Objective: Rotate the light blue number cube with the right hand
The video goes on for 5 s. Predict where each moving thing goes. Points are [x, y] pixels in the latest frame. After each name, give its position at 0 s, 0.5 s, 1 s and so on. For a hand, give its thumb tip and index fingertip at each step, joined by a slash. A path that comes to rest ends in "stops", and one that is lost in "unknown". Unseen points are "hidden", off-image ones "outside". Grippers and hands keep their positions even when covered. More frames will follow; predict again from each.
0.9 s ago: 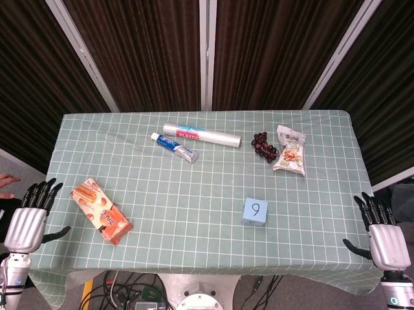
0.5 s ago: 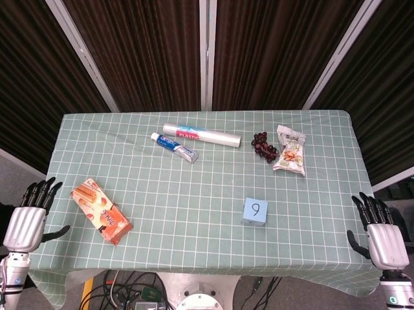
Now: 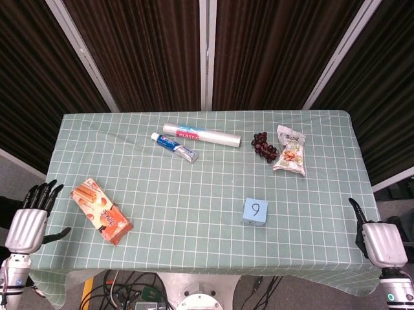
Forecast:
light blue number cube: [255, 212] [255, 212] [255, 212] [248, 211] [240, 209] [235, 207] [234, 206] [234, 205] [234, 205] [235, 202] [238, 197]
left robot hand: [71, 229]/[63, 185] [70, 229]/[62, 185] [65, 229]/[56, 185] [63, 229]/[53, 185] [59, 229]/[49, 185] [56, 229]/[44, 185] [54, 229]/[41, 185] [54, 229]/[41, 185] [55, 229]/[43, 185] [54, 229]/[42, 185] [53, 229]/[39, 185]
right robot hand: [360, 236]/[349, 198] [325, 238]/[305, 214] [294, 240]/[272, 223] [276, 237]/[254, 222] [257, 233]/[236, 219] [241, 225]/[221, 212] [235, 217]/[215, 205] [234, 222]/[214, 211] [236, 221]/[218, 212] [238, 213]/[222, 204] [239, 203]/[224, 194]

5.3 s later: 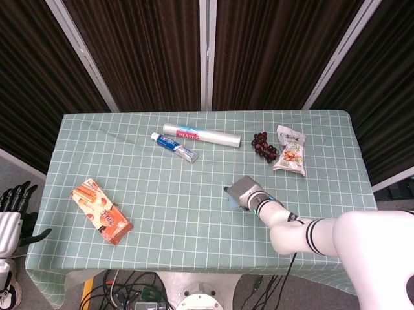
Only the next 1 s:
right robot hand: [239, 198]/[224, 189] [244, 195]/[230, 185] [252, 184]/[235, 168]

